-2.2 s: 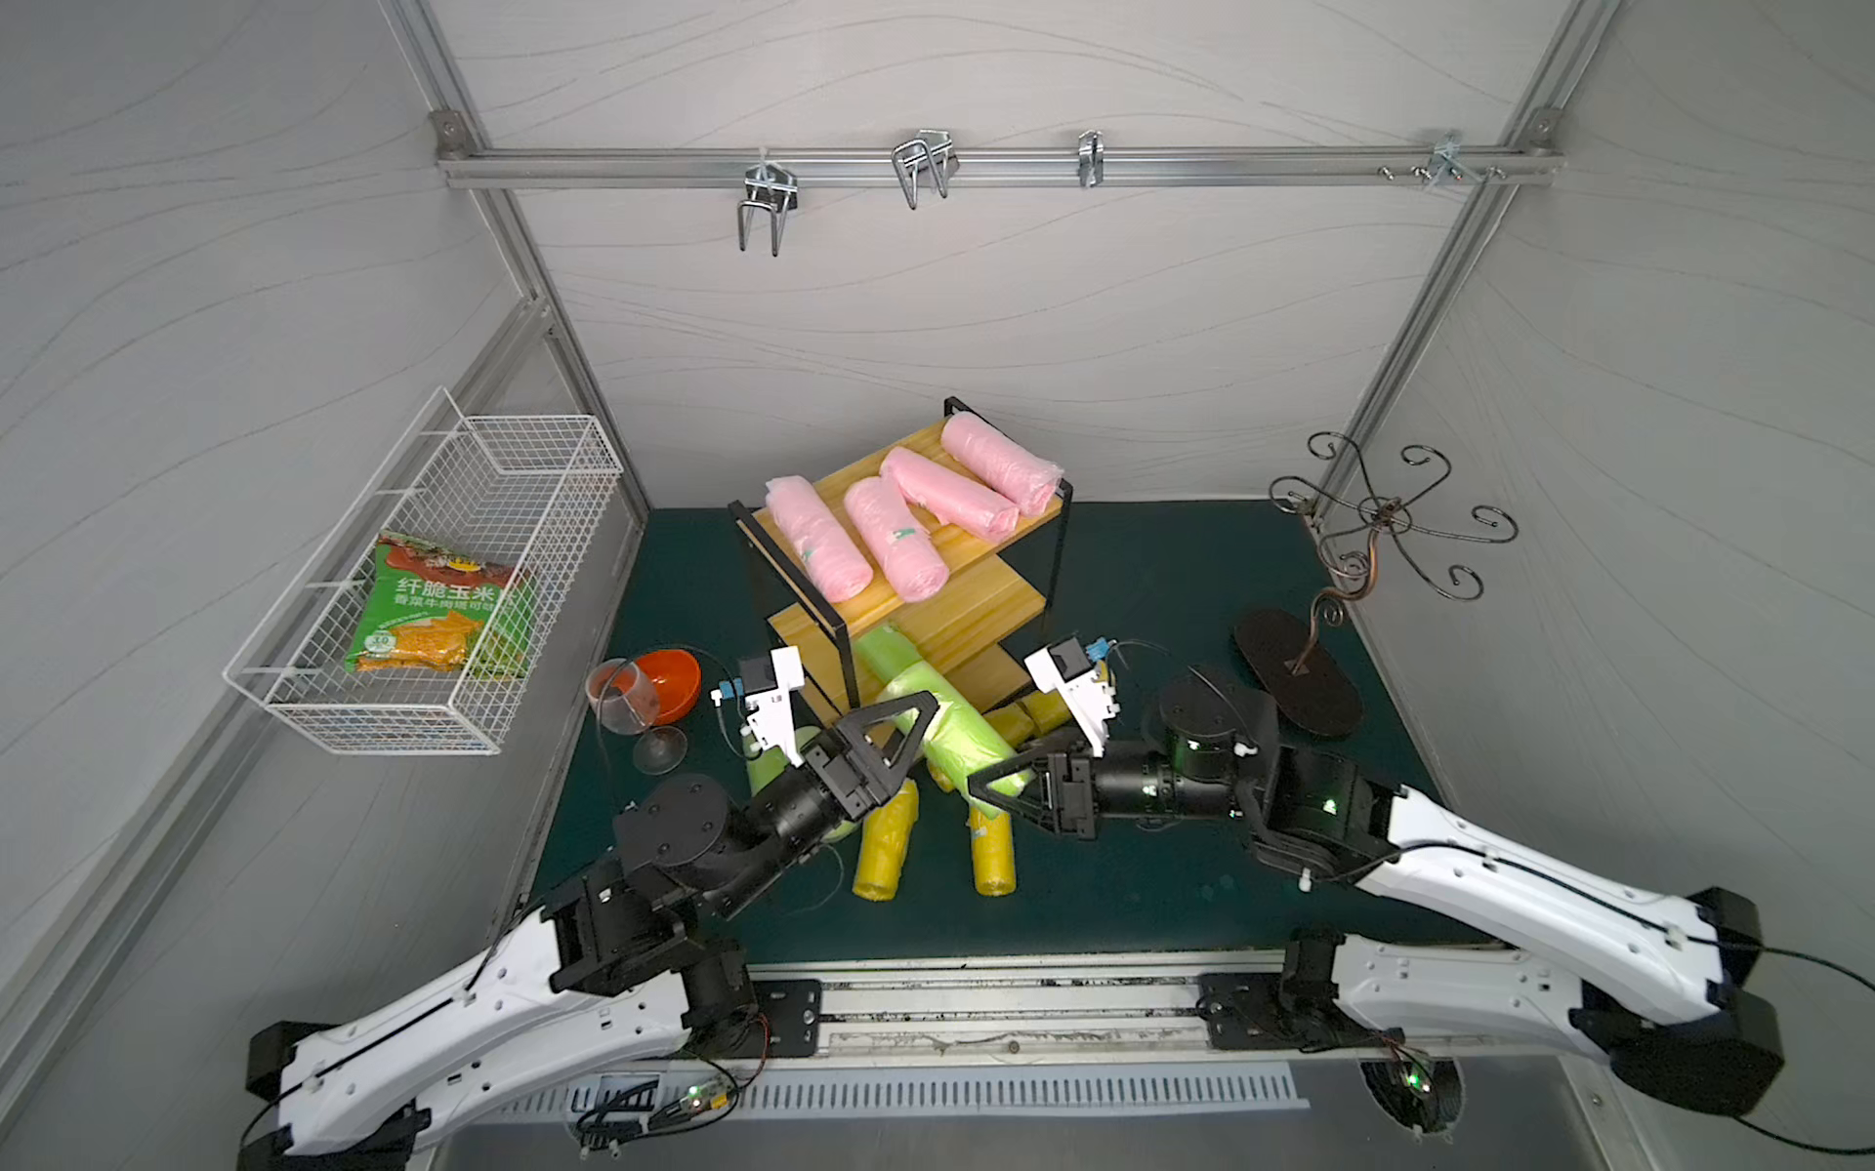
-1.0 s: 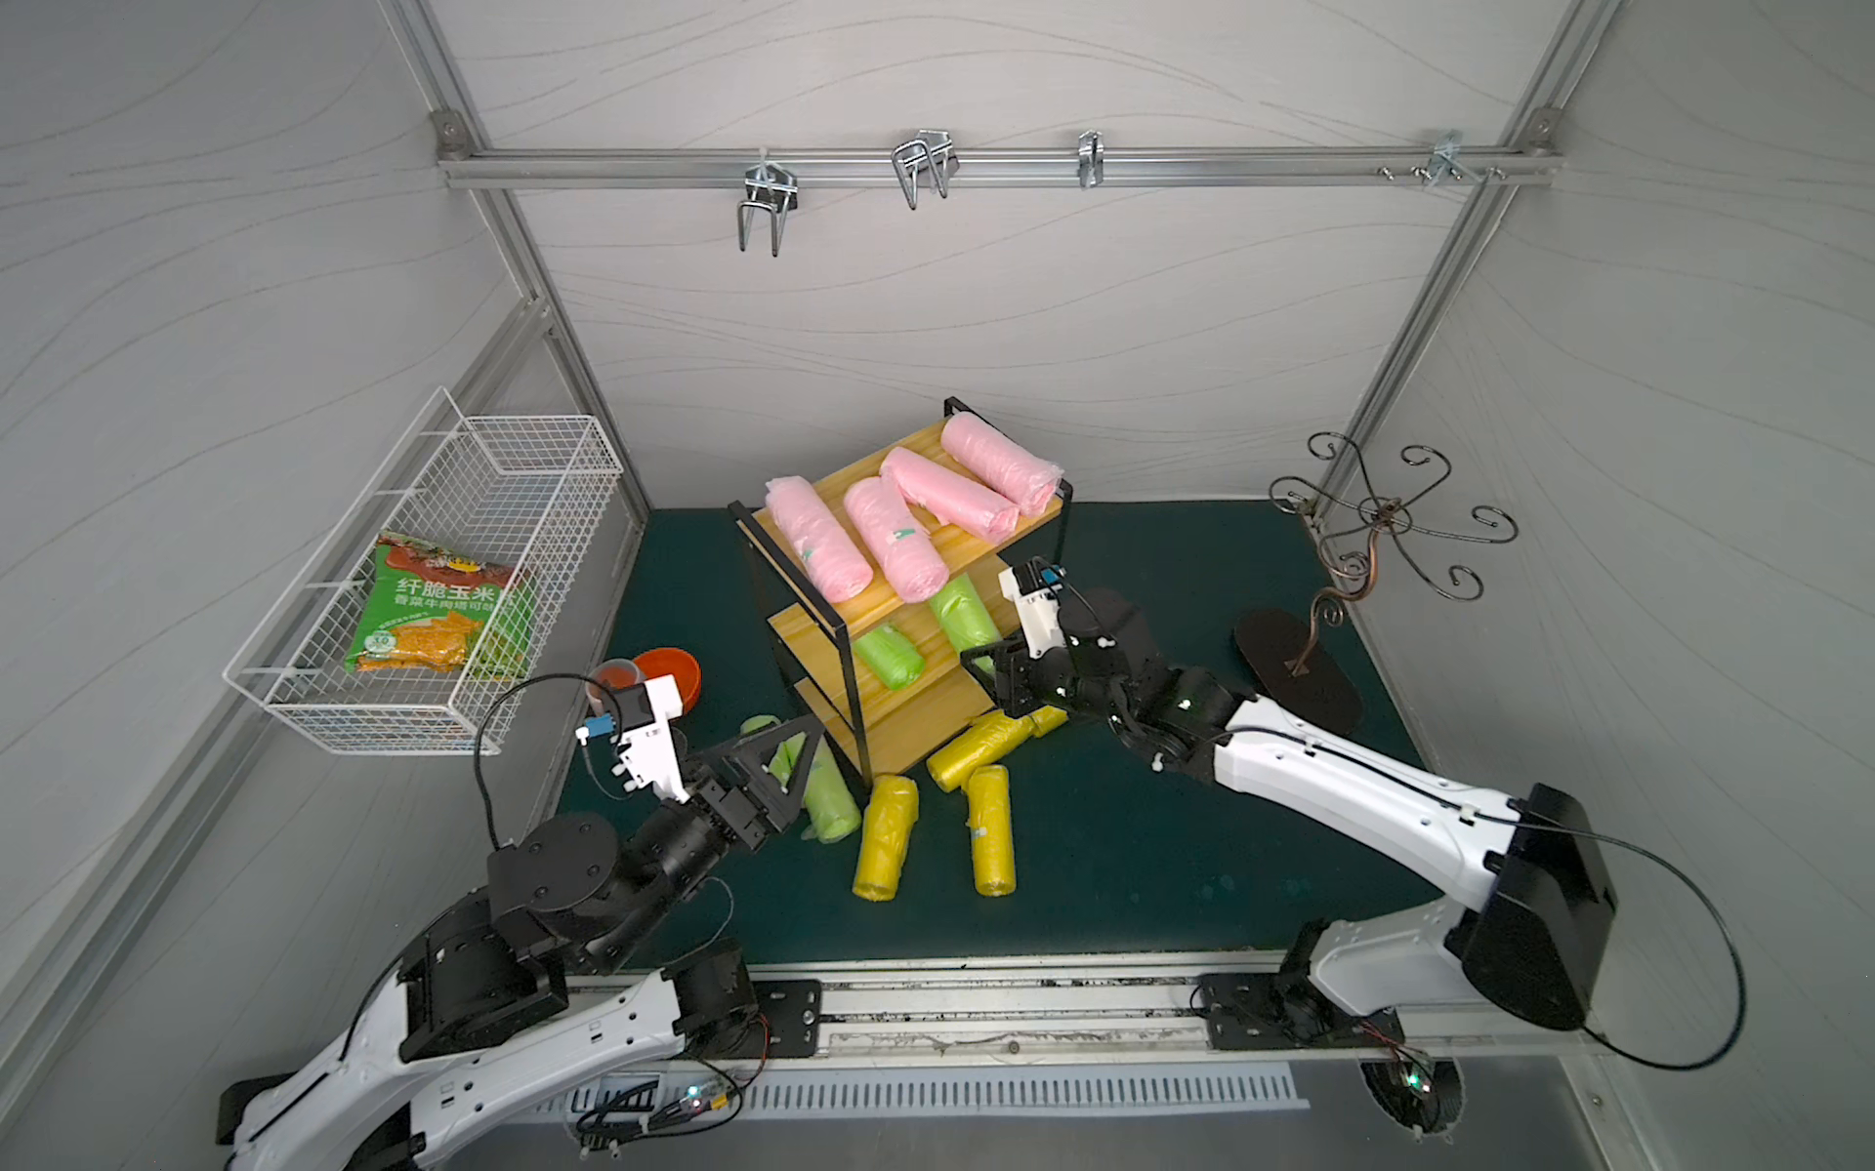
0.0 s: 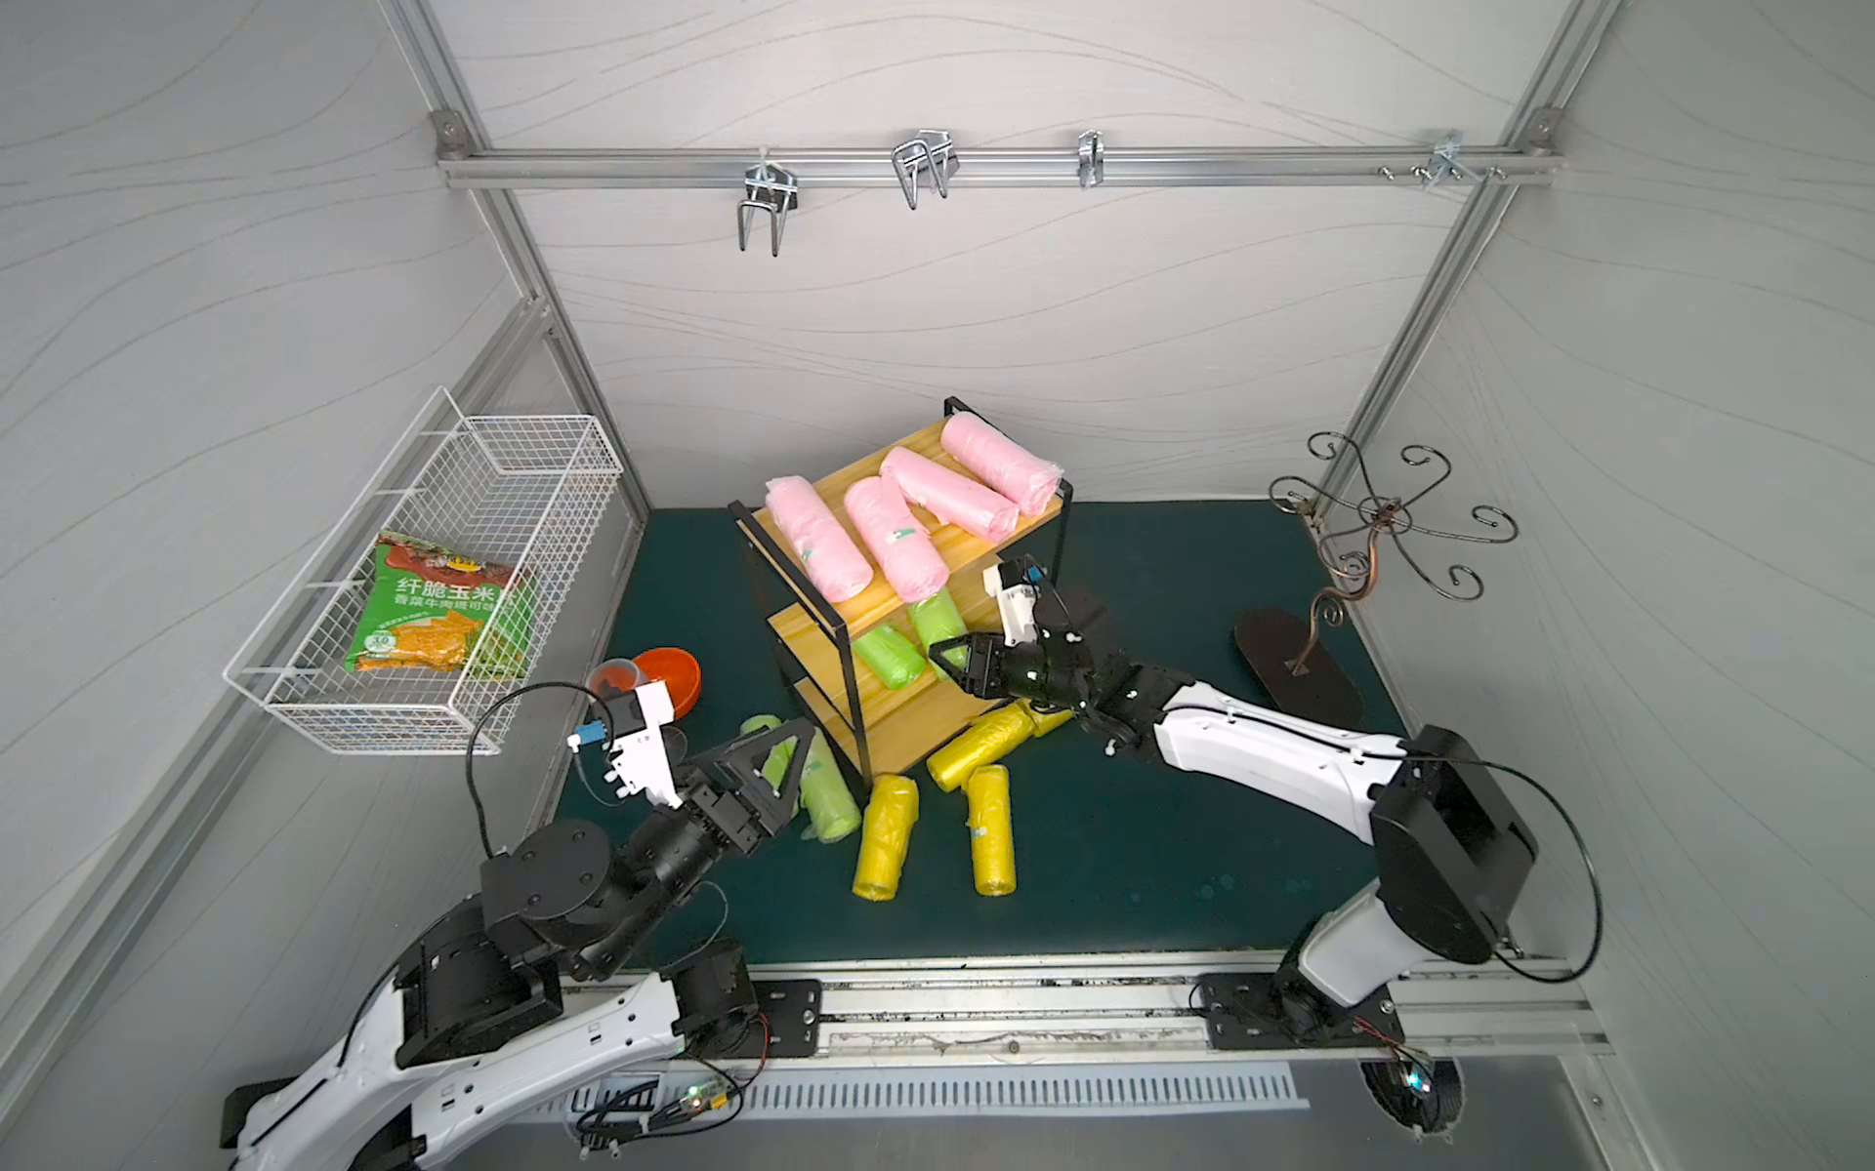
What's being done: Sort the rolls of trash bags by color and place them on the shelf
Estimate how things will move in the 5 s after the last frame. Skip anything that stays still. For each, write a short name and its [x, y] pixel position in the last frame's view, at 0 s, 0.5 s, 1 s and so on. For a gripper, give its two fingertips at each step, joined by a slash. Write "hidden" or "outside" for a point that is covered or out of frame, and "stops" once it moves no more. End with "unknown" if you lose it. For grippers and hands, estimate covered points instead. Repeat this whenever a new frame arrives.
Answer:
yellow trash bag roll: [885, 837] [885, 837] [885, 837] [885, 837] [885, 837] [885, 837] [887, 837] hidden hidden [920, 811] [920, 795]
robot's left gripper: [773, 728]/[812, 723] [772, 727]/[812, 722] [774, 727]/[816, 722] [788, 738]/[843, 731] [816, 775]/[885, 775] [818, 870]/[889, 868] [834, 876]/[907, 869] [859, 872]/[916, 871] [885, 858]/[919, 856] [896, 859]/[924, 857] [909, 838]/[932, 836]
robot's right gripper: [935, 649]/[952, 649] [923, 633]/[940, 634] [919, 642]/[947, 642] [948, 647]/[986, 645] [1033, 709]/[1078, 703] [1074, 763]/[1116, 759] [1063, 780]/[1107, 773] [1062, 781]/[1107, 774] [1068, 789]/[1114, 782] [1076, 797]/[1121, 790] [1050, 794]/[1091, 780]

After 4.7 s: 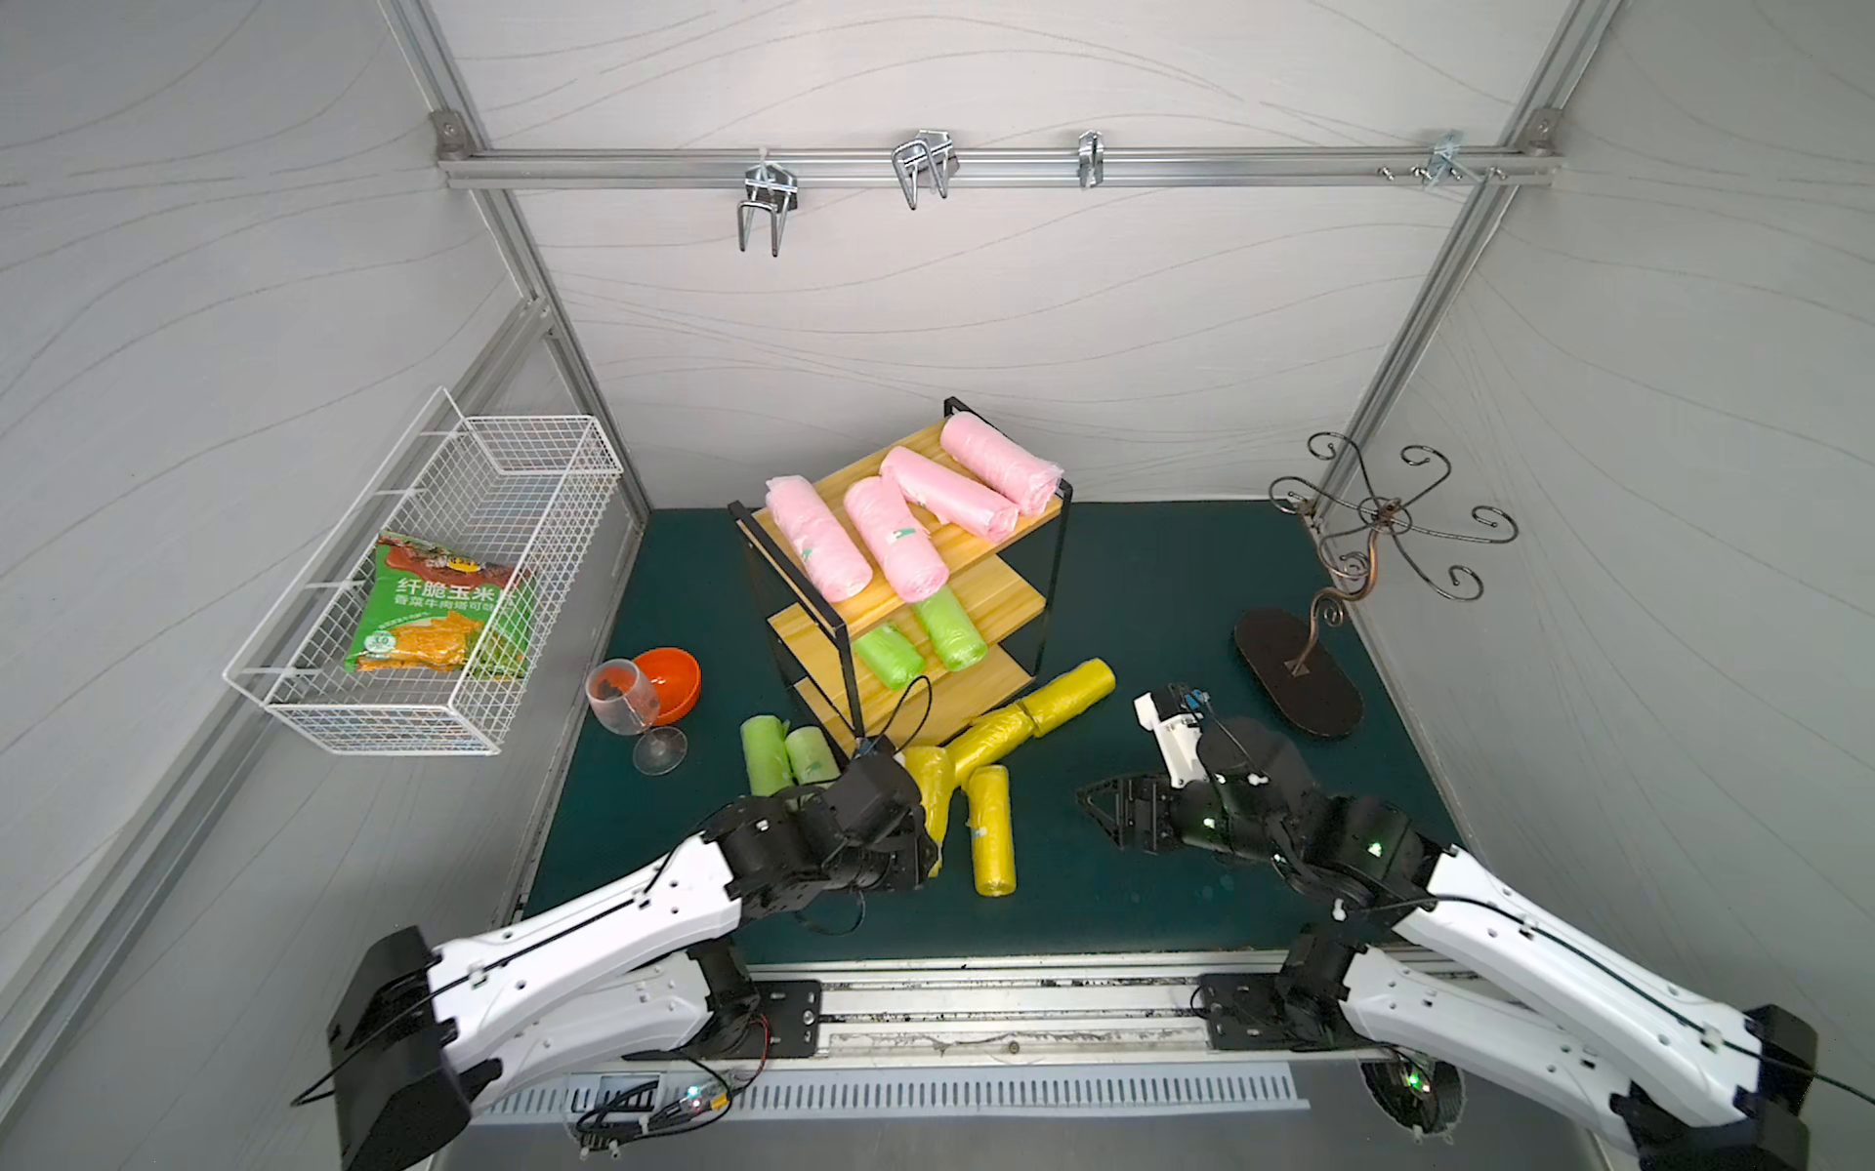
yellow trash bag roll: [920, 811] [920, 785] [970, 796] [977, 798] [975, 790] [980, 789] [982, 801] [982, 815] [973, 823] [958, 800] [943, 778]
robot's left gripper: [908, 852]/[936, 851] [918, 831]/[938, 830] [963, 842]/[978, 847] [971, 846]/[985, 853] [970, 837]/[982, 845] [972, 829]/[983, 837] [954, 807]/[985, 840] [951, 781]/[989, 814] [969, 782]/[989, 798] [957, 766]/[971, 772] [938, 745]/[949, 748]
robot's right gripper: [1078, 799]/[1124, 791] [1028, 792]/[1058, 776] [971, 797]/[997, 785] [966, 791]/[975, 786] [980, 807]/[990, 792] [977, 798]/[978, 793] [998, 796]/[1002, 789] [989, 835]/[992, 826] [986, 847]/[987, 836] [1010, 841]/[1020, 807] [1002, 821]/[1011, 802]

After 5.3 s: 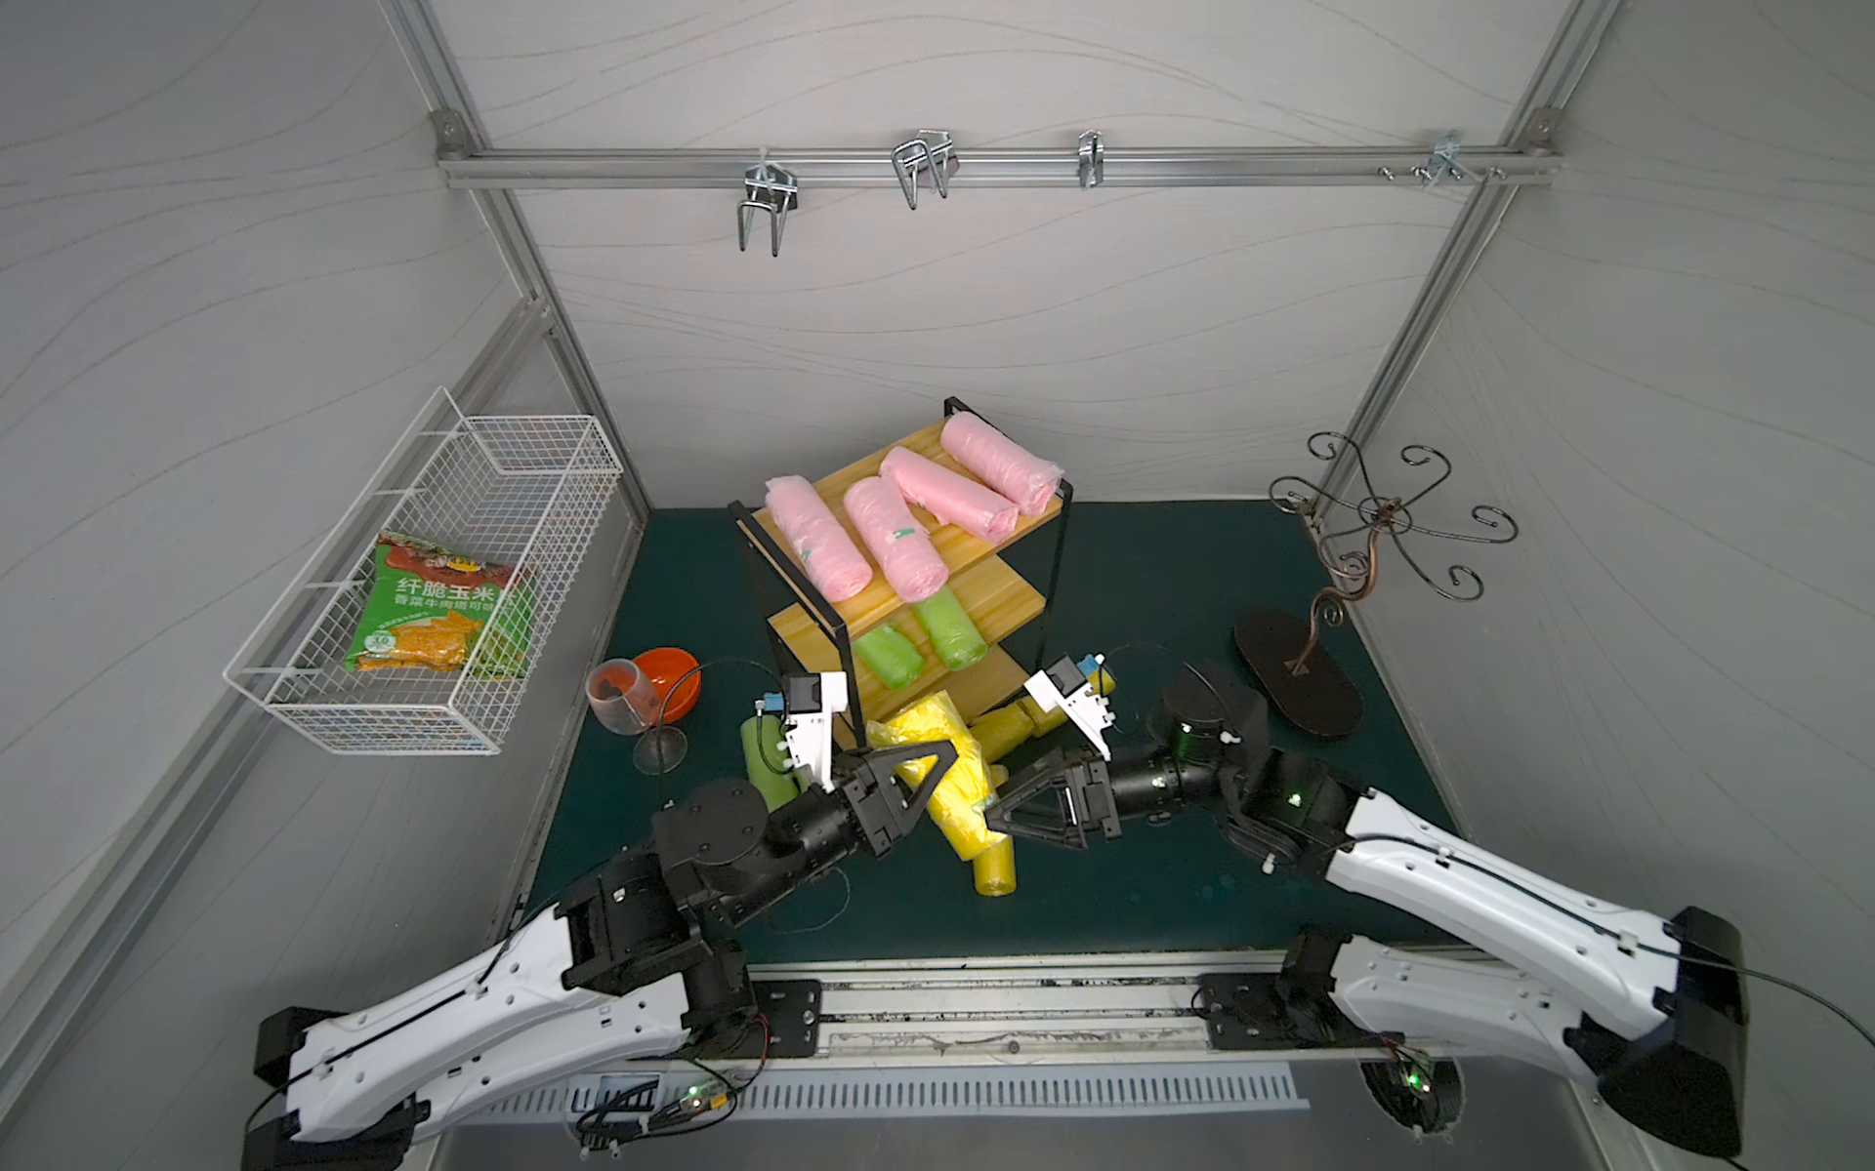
yellow trash bag roll: [946, 776] [943, 774] [939, 771] [970, 763] [973, 778] [948, 763] [908, 731] [898, 730] [890, 732] [883, 733] [873, 738]
robot's left gripper: [939, 742]/[951, 745] [938, 742]/[950, 744] [935, 742]/[947, 744] [904, 735]/[951, 742] [842, 743]/[890, 750] stops
robot's right gripper: [989, 821]/[993, 801] [973, 838]/[975, 820] [967, 827]/[968, 817] [990, 823]/[997, 814] [991, 830]/[1007, 833] [943, 785]/[955, 794] [912, 753]/[919, 766] [903, 755]/[909, 770] [887, 752]/[893, 767] [881, 753]/[888, 767] [871, 756]/[878, 769]

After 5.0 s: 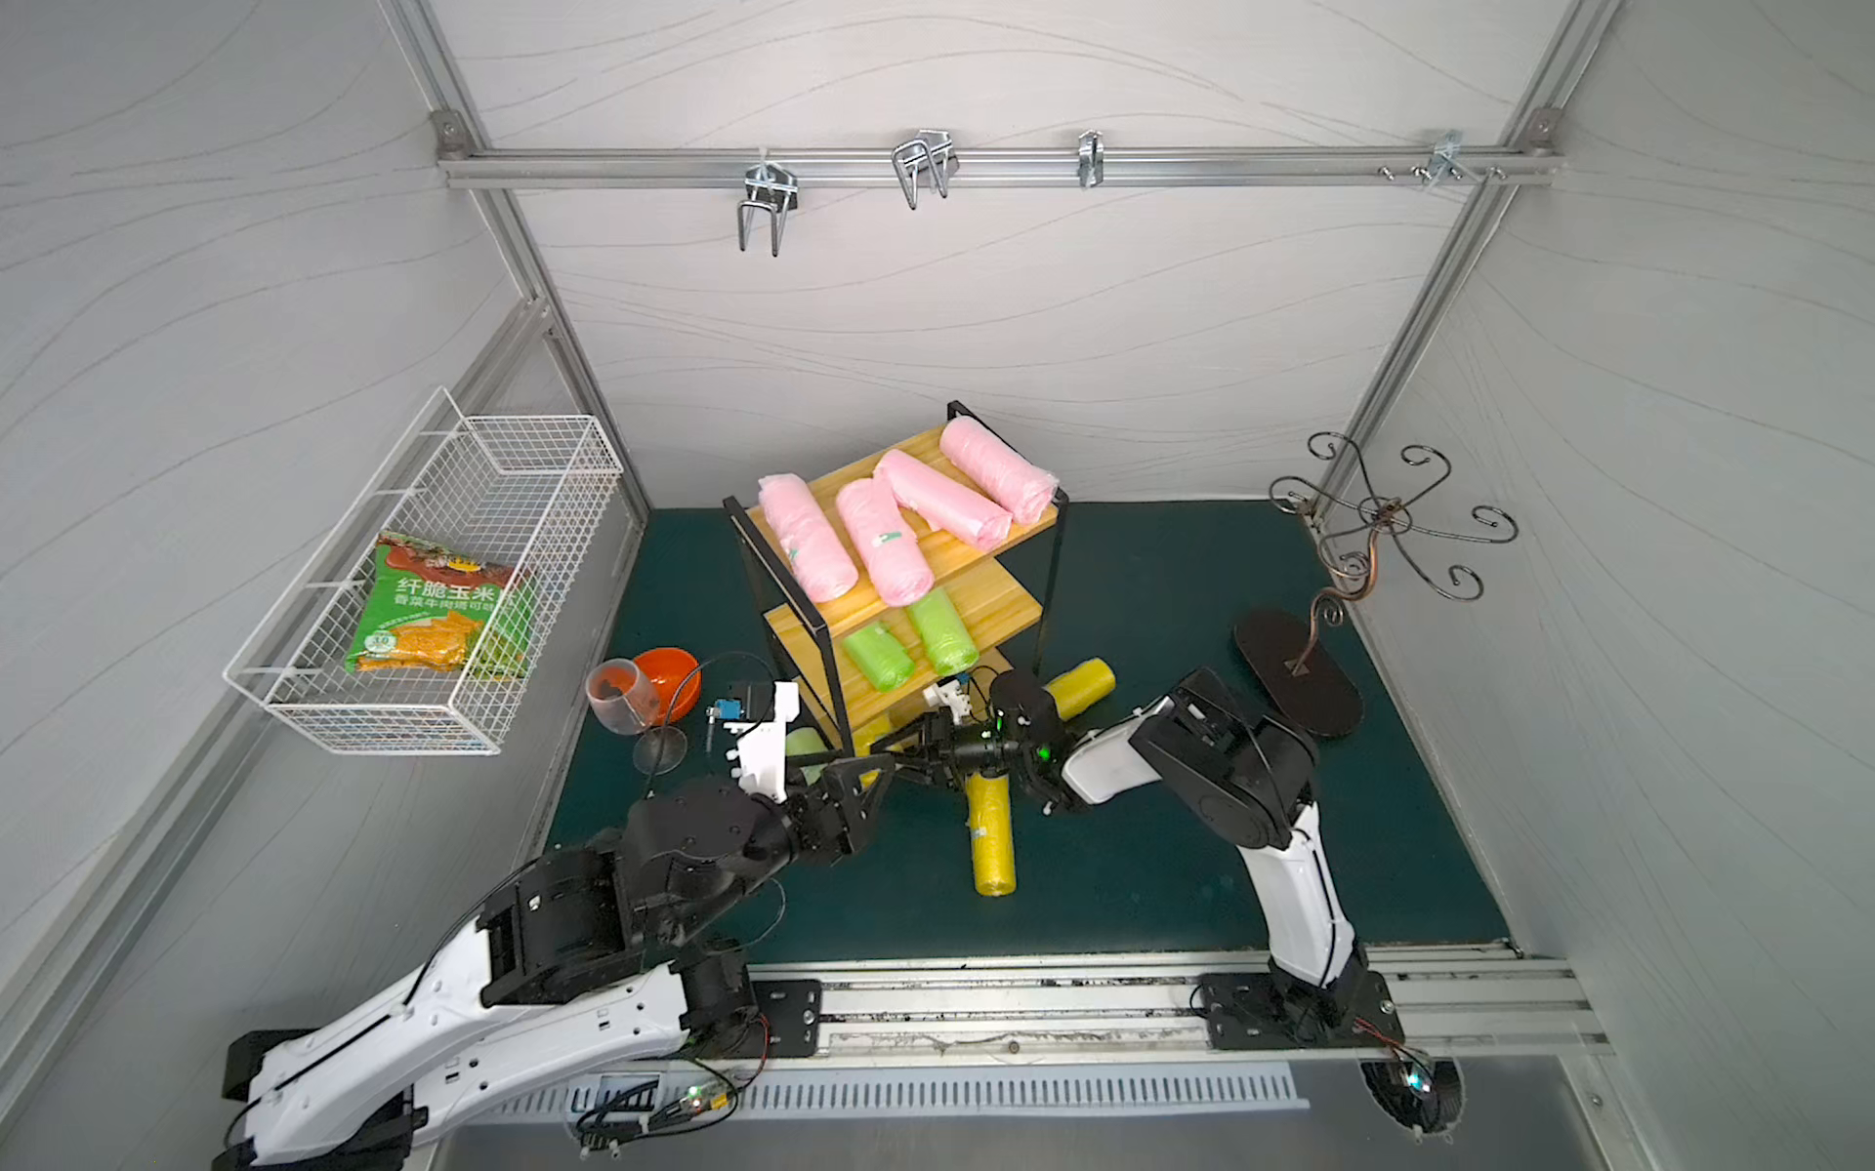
yellow trash bag roll: [873, 738] [891, 755] [926, 735] [888, 761] [876, 747] [873, 747] [873, 755] [861, 749] [847, 738] stops
robot's right gripper: [871, 756]/[878, 769] [901, 773]/[909, 786] [927, 763]/[939, 773] [890, 785]/[901, 796] [872, 766]/[882, 777] [866, 761]/[879, 776] [867, 772]/[897, 790] [874, 776]/[892, 785] [880, 761]/[888, 766] [875, 751]/[884, 758] [905, 770]/[929, 781]

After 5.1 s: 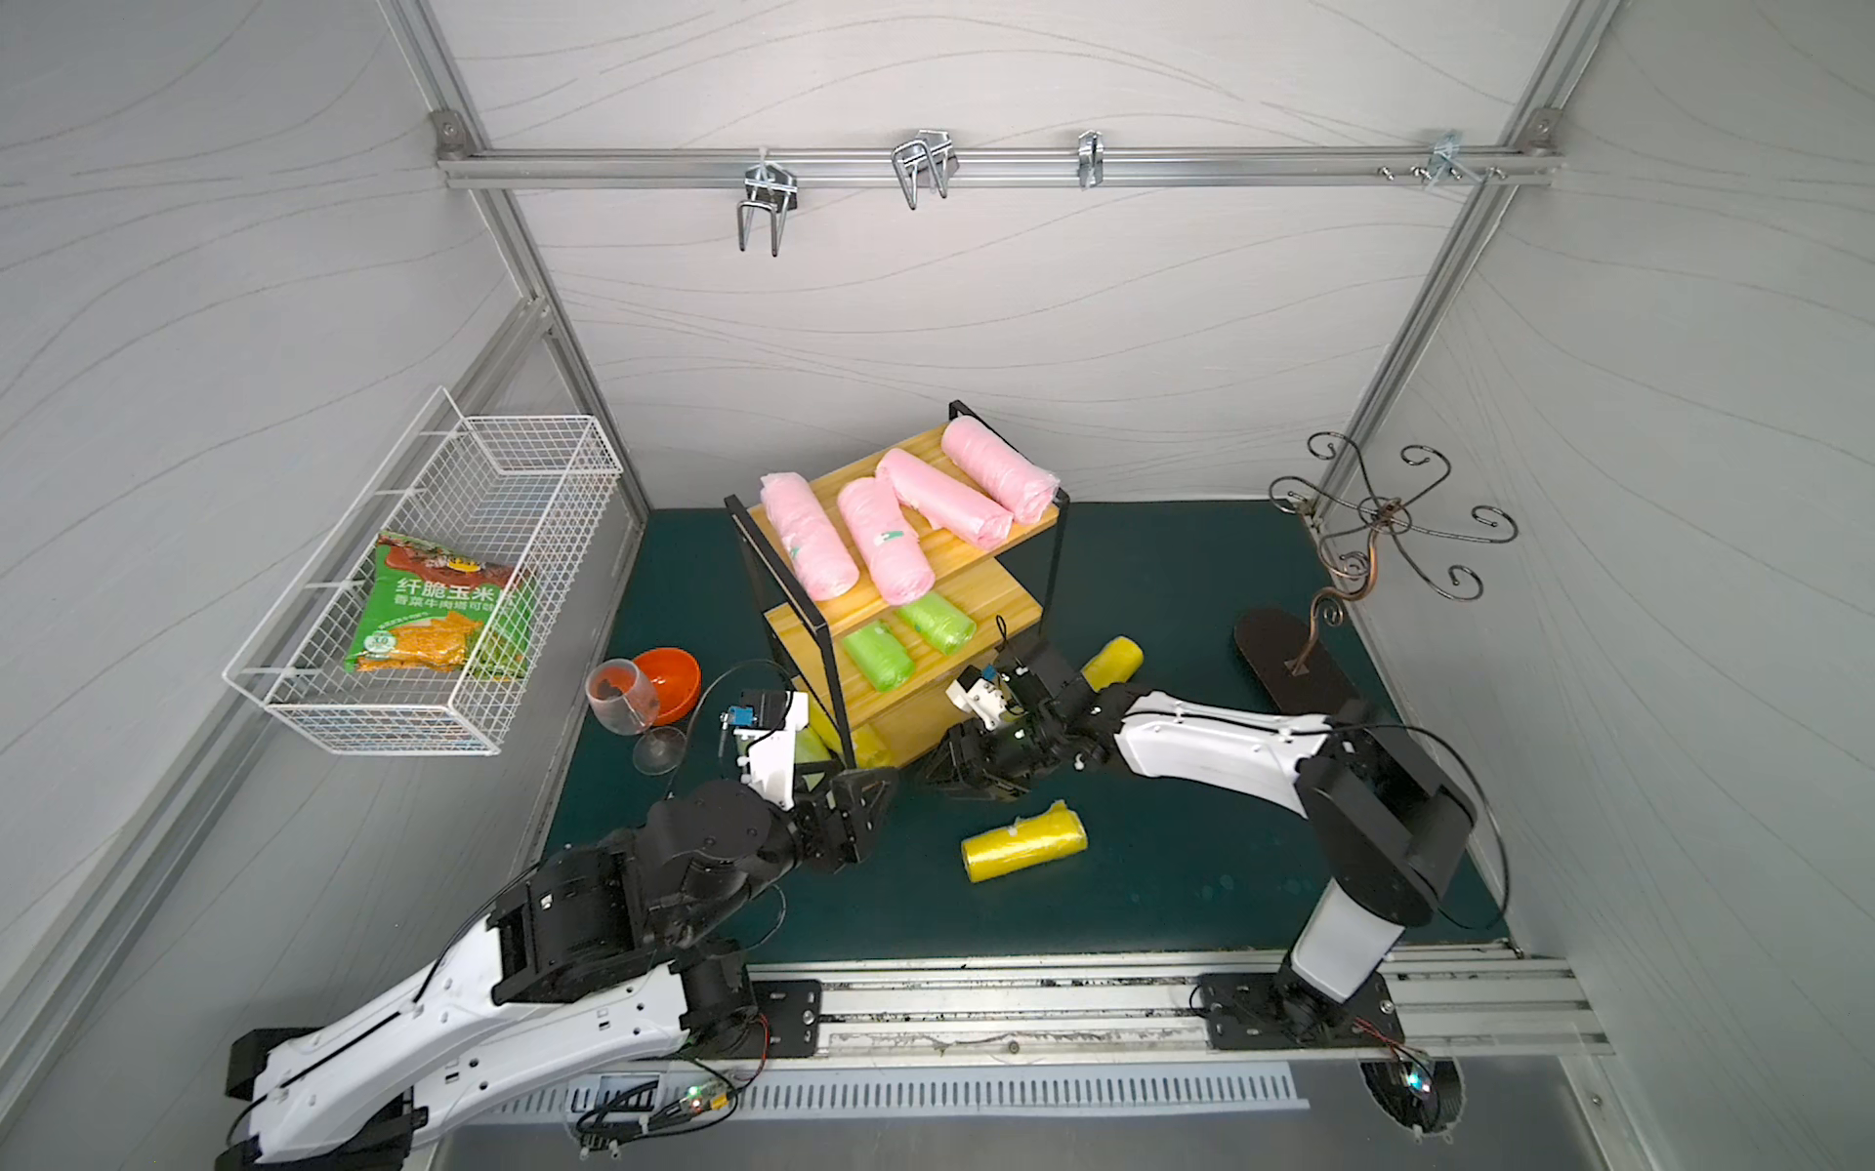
yellow trash bag roll: [1022, 843] [1022, 843] [1022, 843] [1022, 843] [1020, 838] [1015, 825] [1014, 823] [1014, 824] [1011, 824] [996, 821] [963, 807]
robot's left gripper: [844, 764]/[899, 773] [851, 781]/[909, 796] [828, 780]/[884, 789] [813, 798]/[869, 800] [811, 801]/[867, 802] [806, 800]/[862, 800] [806, 800]/[861, 799] [806, 800]/[858, 800] [803, 803]/[852, 803] stops
robot's right gripper: [920, 781]/[948, 791] [1034, 825]/[1069, 806] [1049, 831]/[1075, 787] [1069, 857]/[1074, 792] [1062, 882]/[1059, 817] [1063, 869]/[1059, 807] [1048, 863]/[1047, 805] [1044, 859]/[1050, 811] [1046, 855]/[1050, 831] [1027, 838]/[1030, 826] [986, 849]/[990, 843]

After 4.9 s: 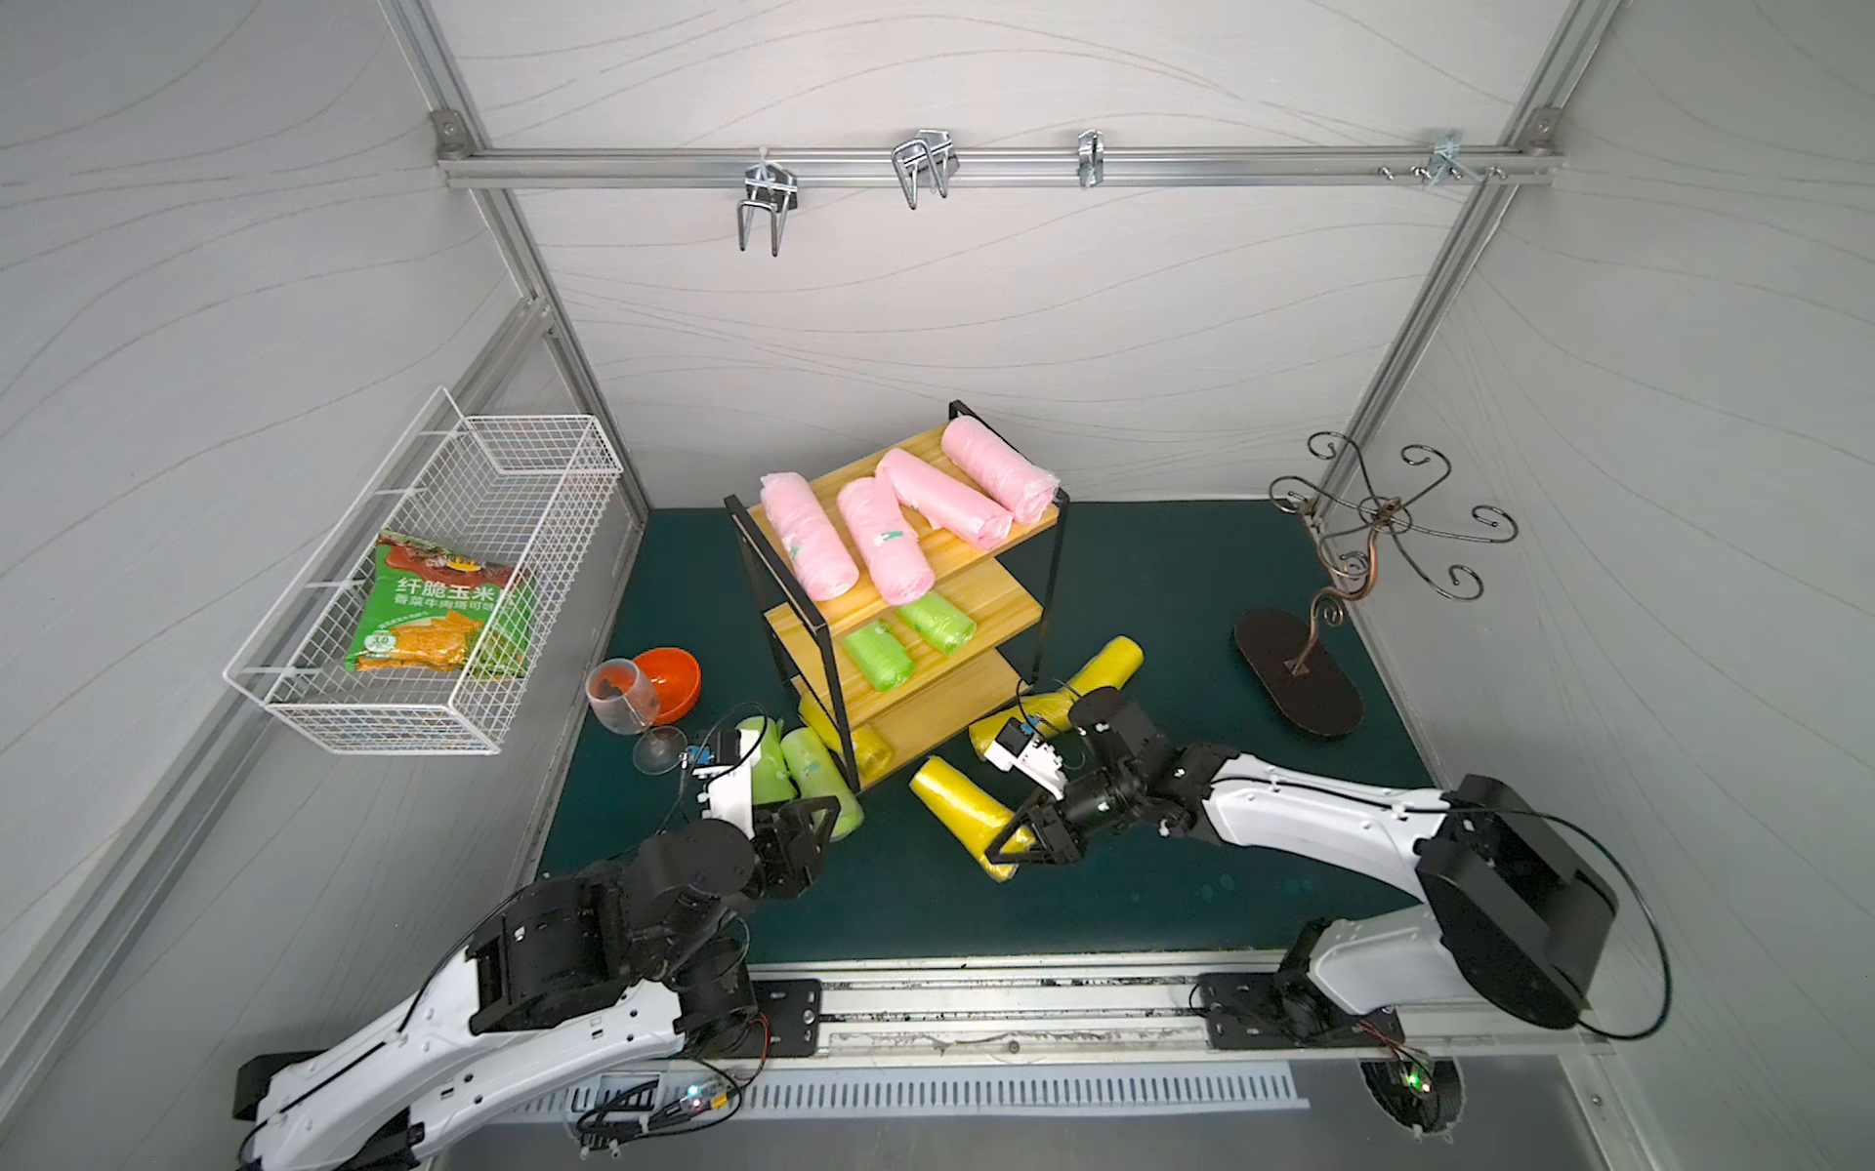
yellow trash bag roll: [970, 817] [931, 766] [928, 786] [924, 783] [918, 758] [907, 737] [890, 720] stops
robot's right gripper: [989, 855]/[993, 848] [934, 808]/[935, 809] [945, 830]/[945, 830] [922, 811]/[923, 813] [927, 793]/[929, 796] [903, 756]/[904, 760] [887, 733]/[888, 738] [900, 714]/[901, 720] [897, 725]/[900, 731] [904, 746]/[911, 752] [900, 746]/[913, 755]

